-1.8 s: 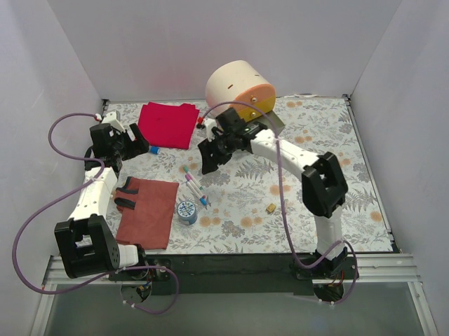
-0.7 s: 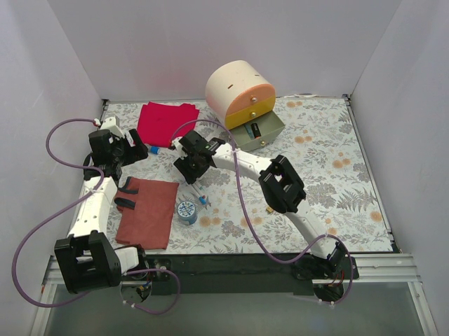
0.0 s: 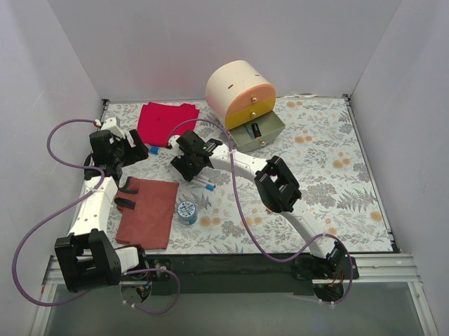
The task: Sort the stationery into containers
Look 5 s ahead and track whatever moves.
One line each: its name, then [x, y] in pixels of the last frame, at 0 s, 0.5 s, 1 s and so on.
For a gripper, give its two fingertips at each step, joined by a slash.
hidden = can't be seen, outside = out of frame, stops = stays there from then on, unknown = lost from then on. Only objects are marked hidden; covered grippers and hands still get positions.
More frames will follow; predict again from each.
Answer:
teal-capped white marker: [196, 174] [197, 174] [199, 174] hidden hidden hidden hidden [278, 182] [279, 182] [279, 181] [277, 178]
blue-capped white marker: [199, 183] [193, 186] [190, 188] stops
robot's right gripper: [186, 178]/[194, 170] [186, 172]/[190, 167] [188, 168]/[188, 168] [204, 148]/[204, 148] [230, 139]/[230, 139] [240, 124]/[240, 124] [244, 133]/[244, 115] [238, 156]/[239, 140] [272, 182]/[274, 172] [281, 191]/[282, 180] [281, 184]/[281, 176]

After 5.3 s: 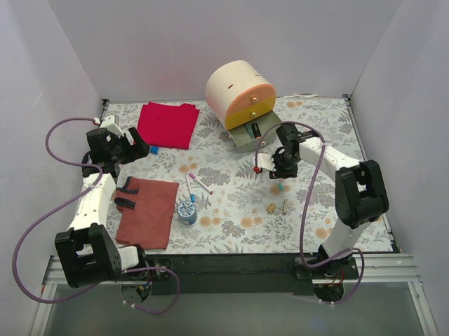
teal-capped white marker: [276, 176] [276, 177] [275, 177] [272, 165] [267, 131] [256, 129] [250, 131] hidden hidden [248, 128] hidden
robot's left gripper: [129, 152]/[148, 146] [127, 152]/[146, 146] [127, 153]/[146, 146] [126, 150]/[145, 143] [121, 139]/[141, 133] [117, 140]/[138, 136] [120, 147]/[141, 144] [114, 155]/[136, 150] [111, 163]/[134, 157] [110, 166]/[133, 159] [112, 160]/[135, 154]
robot's right gripper: [284, 178]/[282, 170] [275, 177]/[275, 168] [271, 181]/[274, 175] [270, 174]/[270, 174] [264, 127]/[264, 127] [261, 121]/[261, 119] [255, 131]/[257, 117] [203, 188]/[206, 176] [199, 190]/[204, 180] [200, 186]/[200, 186] [235, 141]/[235, 141]

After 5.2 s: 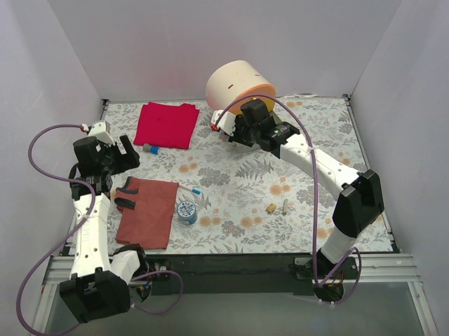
blue-capped white marker: [186, 188] [186, 188] [186, 188] [186, 188] [186, 188] [190, 187] [218, 158] [242, 128] hidden [251, 129] [251, 128]
robot's left gripper: [115, 160]/[137, 154] [114, 155]/[136, 149] [114, 156]/[136, 150] [115, 162]/[137, 155] [114, 162]/[136, 155] [114, 162]/[136, 155] [116, 159]/[138, 152] [119, 158]/[141, 152] [119, 158]/[141, 152] [124, 158]/[144, 153] [125, 164]/[144, 159]
robot's right gripper: [239, 134]/[239, 134] [251, 134]/[252, 126] [229, 147]/[233, 134] [199, 186]/[202, 177] [190, 192]/[194, 182] [191, 187]/[191, 186] [235, 150]/[235, 150] [251, 129]/[251, 129] [258, 134]/[263, 124] [291, 139]/[291, 139] [275, 141]/[275, 141]

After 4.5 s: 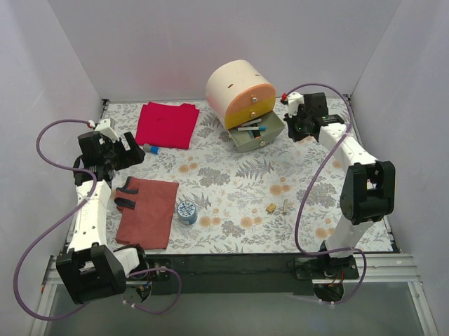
blue-capped white marker: [251, 129] [251, 128] [249, 126] [243, 121] [243, 118] hidden hidden hidden hidden hidden hidden
grey-green drawer: [255, 130] [255, 130] [252, 128] [245, 122] [244, 118] [243, 115] [241, 113] stops
robot's left gripper: [123, 158]/[143, 152] [125, 164]/[145, 158] [124, 166]/[144, 161] [124, 166]/[144, 161] [124, 166]/[144, 162] [125, 167]/[144, 162] [125, 167]/[145, 162] [126, 167]/[146, 161] stops
robot's right gripper: [289, 135]/[289, 135] [276, 143]/[276, 143] [267, 130]/[267, 130] [257, 126]/[257, 126] [260, 119]/[260, 119] [262, 116]/[262, 116] [261, 109]/[261, 109] [259, 117]/[259, 117] [254, 115]/[254, 115] stops

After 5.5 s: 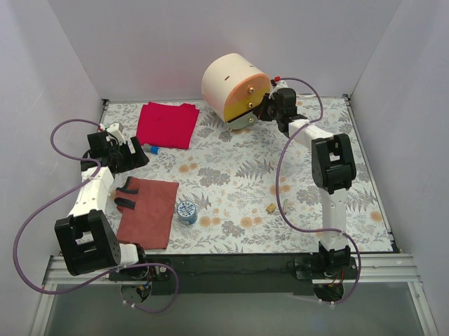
robot's right gripper: [255, 111]/[255, 111] [255, 113]/[255, 114] [252, 107]/[264, 105] [251, 105]/[260, 104] [247, 102]/[255, 100] [247, 102]/[254, 100] [247, 105]/[253, 104] [247, 105]/[253, 104] [247, 105]/[253, 104] [248, 105]/[253, 104] [250, 109]/[254, 109]

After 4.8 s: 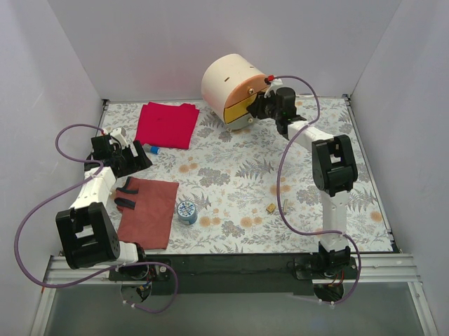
yellow drawer: [243, 104] [250, 109] [254, 114] stops
round blue patterned tub: [187, 212] [187, 212] [187, 212] [187, 212] [187, 212] [187, 212] [187, 212] [187, 211] [191, 200] [213, 150] [236, 100]
robot's left gripper: [133, 169]/[151, 163] [134, 168]/[152, 162] [134, 167]/[151, 161] [130, 166]/[149, 159] [104, 168]/[127, 158] [100, 174]/[123, 162] [101, 177]/[124, 165] [101, 177]/[124, 165] [105, 176]/[127, 165] [107, 158]/[129, 149] [107, 155]/[129, 146]
robot's right gripper: [249, 107]/[253, 107] [256, 117]/[260, 116] [260, 126]/[264, 126] [260, 141]/[271, 135] [216, 195]/[211, 171] [192, 215]/[181, 194] [193, 218]/[181, 199] [193, 220]/[181, 202] [193, 209]/[185, 194] [217, 122]/[217, 103] [235, 107]/[239, 90]

